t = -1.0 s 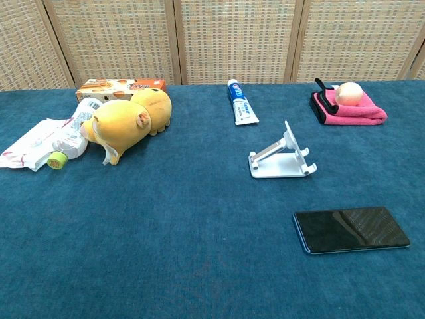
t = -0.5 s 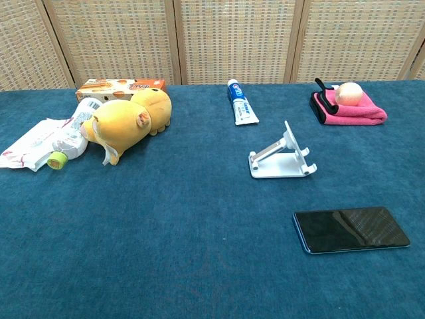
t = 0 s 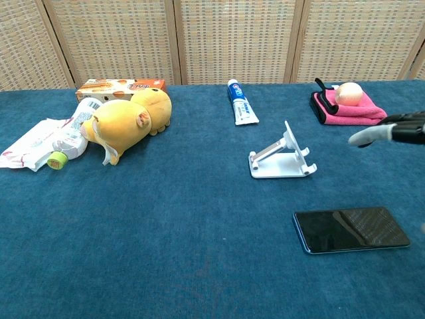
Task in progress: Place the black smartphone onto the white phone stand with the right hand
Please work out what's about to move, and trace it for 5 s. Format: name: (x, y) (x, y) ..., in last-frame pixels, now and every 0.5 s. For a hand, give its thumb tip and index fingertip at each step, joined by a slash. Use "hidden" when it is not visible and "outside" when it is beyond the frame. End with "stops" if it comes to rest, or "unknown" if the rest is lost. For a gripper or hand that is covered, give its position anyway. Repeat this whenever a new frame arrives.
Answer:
black smartphone: (351, 230) (351, 230) (351, 230) (352, 231) (352, 227) (352, 187) (345, 133) (320, 116) (294, 111) (287, 118) (289, 120)
right robot hand: (422, 228)/(350, 142) (365, 245)/(309, 179) (338, 258)/(292, 201) (337, 262)/(297, 210) (337, 255)/(302, 205) (340, 207)/(310, 154) (333, 141)/(314, 91) (306, 114)/(298, 74) (280, 109)/(274, 71) (273, 116)/(267, 79) (276, 116)/(273, 80)

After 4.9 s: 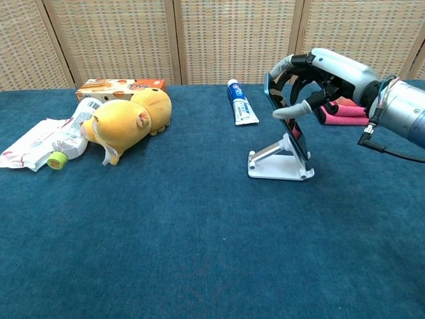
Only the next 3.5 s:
black smartphone: (287, 118) (296, 128) (297, 130) (295, 123) (291, 128) (291, 132) stops
right robot hand: (274, 114)/(271, 78) (285, 124)/(282, 89) (285, 126)/(282, 92) (284, 115)/(284, 81) (279, 122)/(278, 86) (280, 130)/(275, 81) (303, 127)/(296, 60) (379, 124)/(357, 45)

